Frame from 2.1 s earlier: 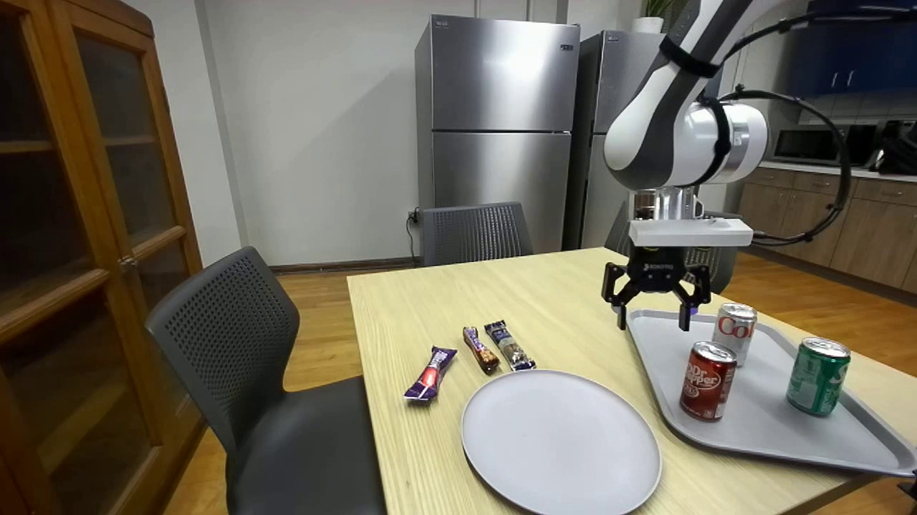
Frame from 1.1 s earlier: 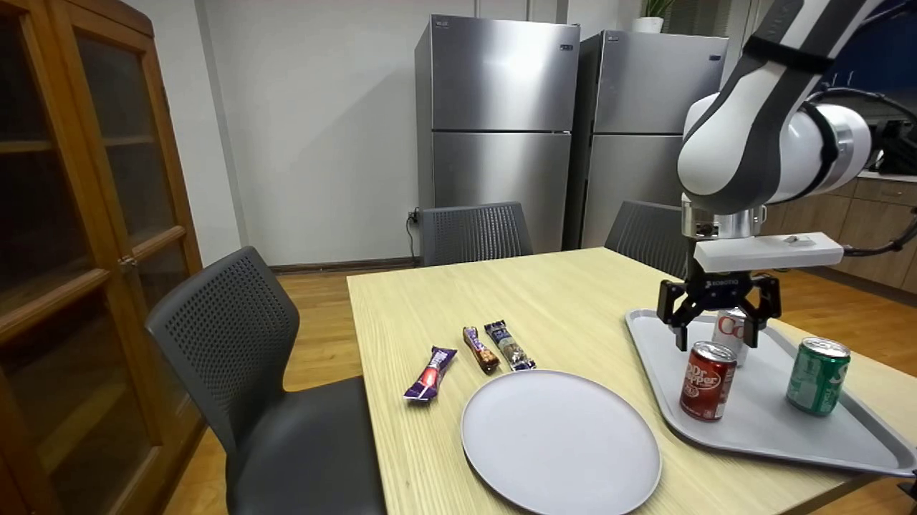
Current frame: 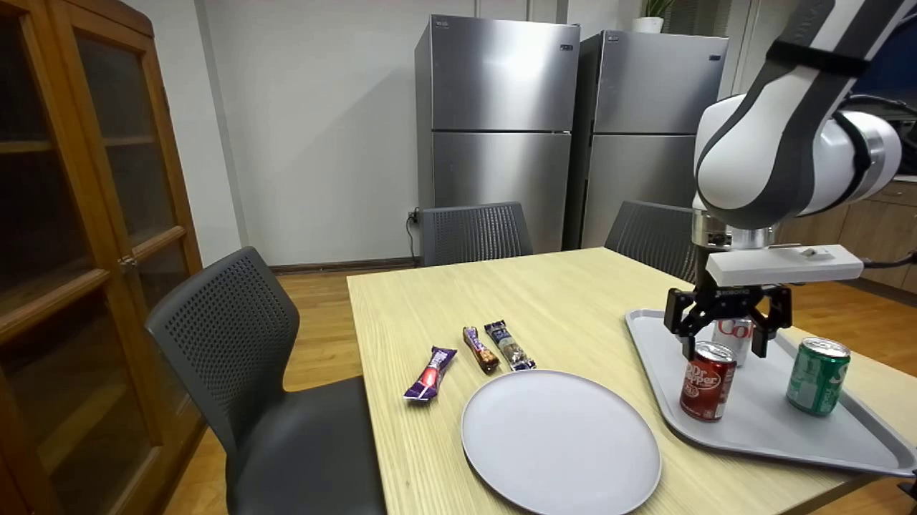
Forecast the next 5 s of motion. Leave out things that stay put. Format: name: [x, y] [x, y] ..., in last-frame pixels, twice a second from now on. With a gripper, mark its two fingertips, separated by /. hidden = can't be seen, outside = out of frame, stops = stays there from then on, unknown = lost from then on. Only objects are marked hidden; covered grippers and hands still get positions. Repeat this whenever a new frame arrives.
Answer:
red Dr Pepper can: [708, 382] [708, 382] [708, 382] [699, 380] [676, 374] [648, 366] [626, 365] [598, 361] [570, 358] [545, 359] [539, 366]
gripper: [755, 353]/[692, 359] [752, 357]/[690, 362] [741, 359]/[685, 364] [724, 361]/[684, 366] [695, 350]/[656, 356] [658, 341]/[619, 348] [646, 337]/[607, 345] [611, 325]/[573, 334] [580, 327]/[542, 336] [560, 334]/[522, 343] [549, 342]/[511, 350]

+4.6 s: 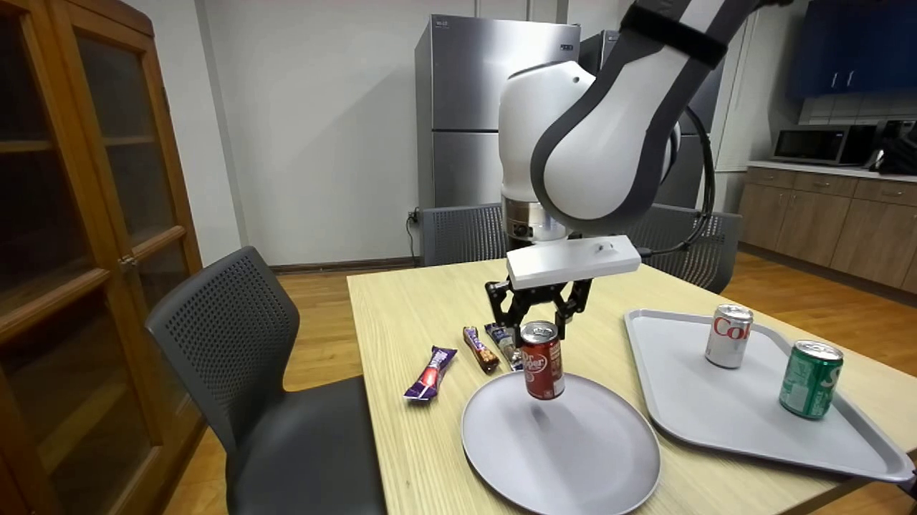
red Dr Pepper can: [542, 360] [539, 368] [536, 375] [537, 379] [534, 385] stops
gripper: [556, 335]/[519, 344] [549, 343]/[510, 351] [550, 349]/[512, 357] [552, 353]/[514, 362] [561, 345]/[505, 357] [564, 338]/[508, 349] [575, 319]/[521, 330] [598, 310]/[543, 318] [640, 307]/[582, 312] [683, 305]/[623, 307] [713, 311]/[651, 313]

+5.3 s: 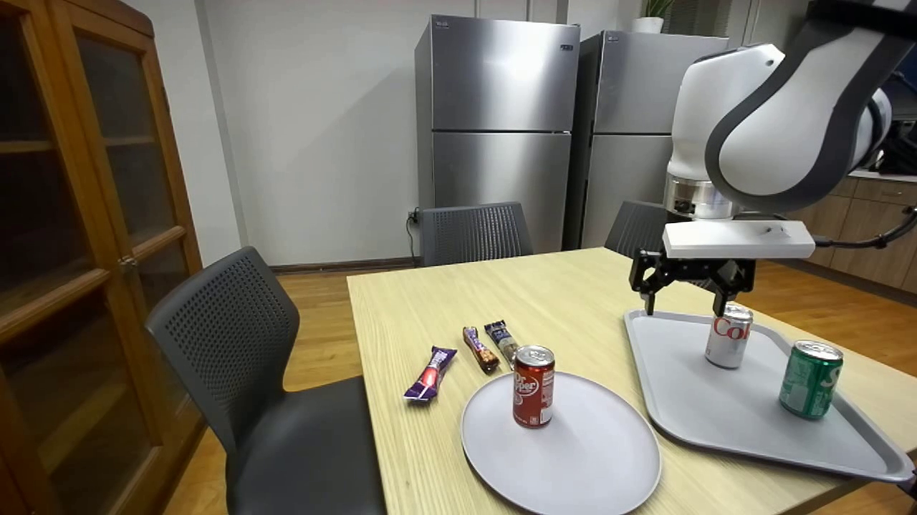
gripper: [713, 311]/[651, 313] [714, 313]/[652, 313] [728, 310]/[666, 308] [752, 302]/[690, 300] [776, 301]/[712, 299] [802, 308]/[736, 305] [824, 317]/[756, 315] [843, 328]/[772, 325] [852, 343]/[779, 340] [851, 354]/[779, 352] [847, 359]/[775, 357]

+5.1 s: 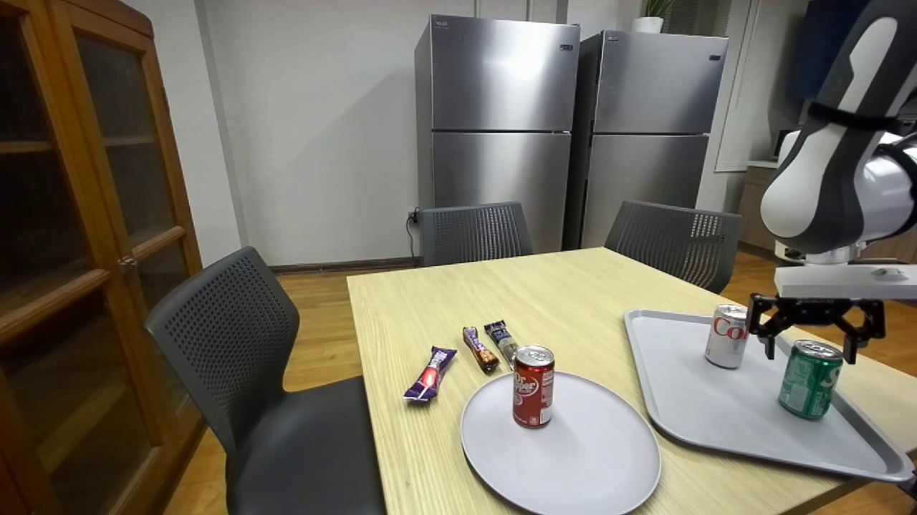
green Sprite can: [811, 379] [807, 378] [800, 373] [772, 351] [730, 334] [678, 330] [638, 336] [610, 344] [591, 353] [583, 361] [580, 367]
gripper: [846, 359]/[774, 358] [833, 364]/[783, 363] [827, 361]/[779, 360] [796, 336]/[751, 336] [752, 319]/[710, 320] [698, 315]/[658, 317] [653, 322]/[614, 325] [624, 328]/[585, 331] [608, 338]/[570, 342] [599, 345]/[561, 349] [598, 351]/[560, 355]

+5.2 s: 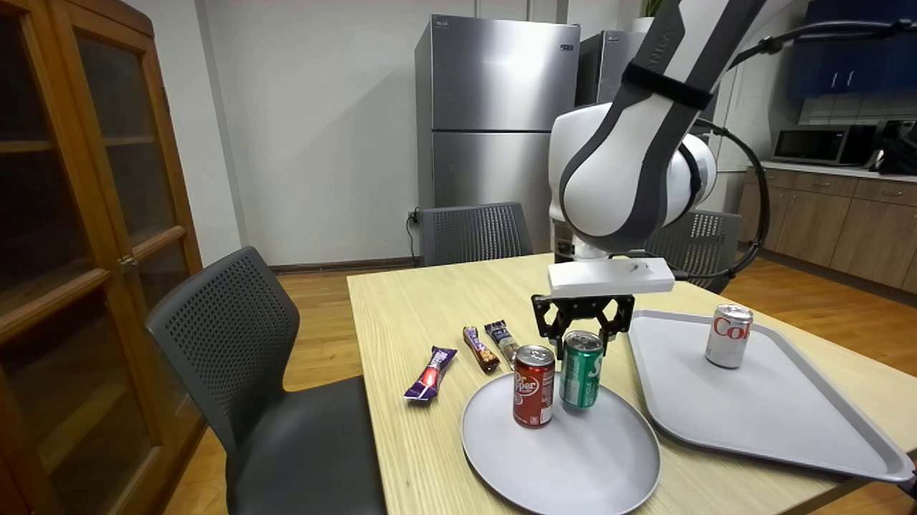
gripper: [599, 353]/[561, 357] [606, 345]/[552, 351] [611, 329]/[556, 333] [626, 305]/[572, 307] [659, 287]/[605, 286] [706, 279]/[649, 275] [751, 280]/[690, 274] [779, 286]/[716, 279] [773, 293]/[712, 286] [764, 303]/[705, 297] [762, 312]/[704, 307]

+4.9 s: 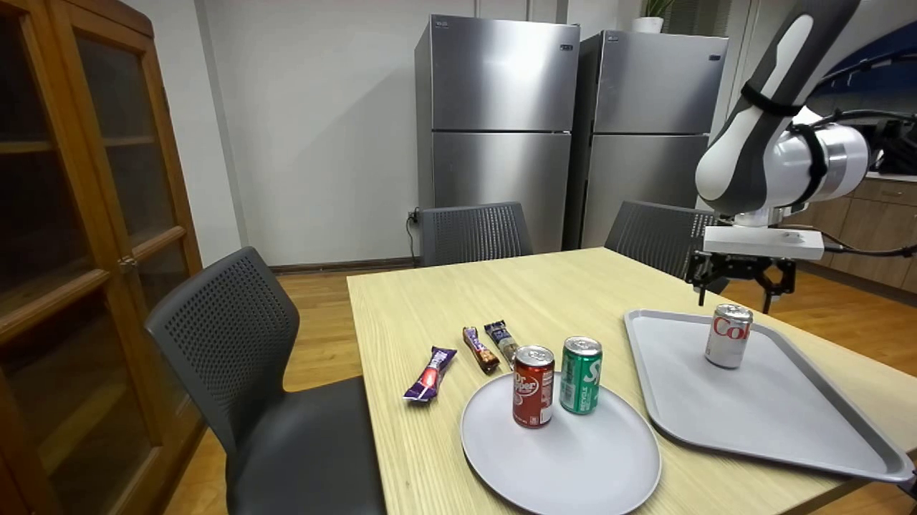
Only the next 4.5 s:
silver Diet Coke can: [728, 336] [728, 336] [727, 336] [722, 332] [714, 329] [707, 330] [706, 340] [693, 354] [672, 368] [655, 379]
gripper: [762, 310]/[704, 305] [760, 319]/[703, 314] [751, 327]/[711, 323] [749, 325]/[710, 321] [734, 316]/[695, 313] [727, 317]/[686, 314] [735, 328]/[691, 326] [723, 342]/[677, 342] [701, 356]/[654, 356] [677, 364]/[629, 365]

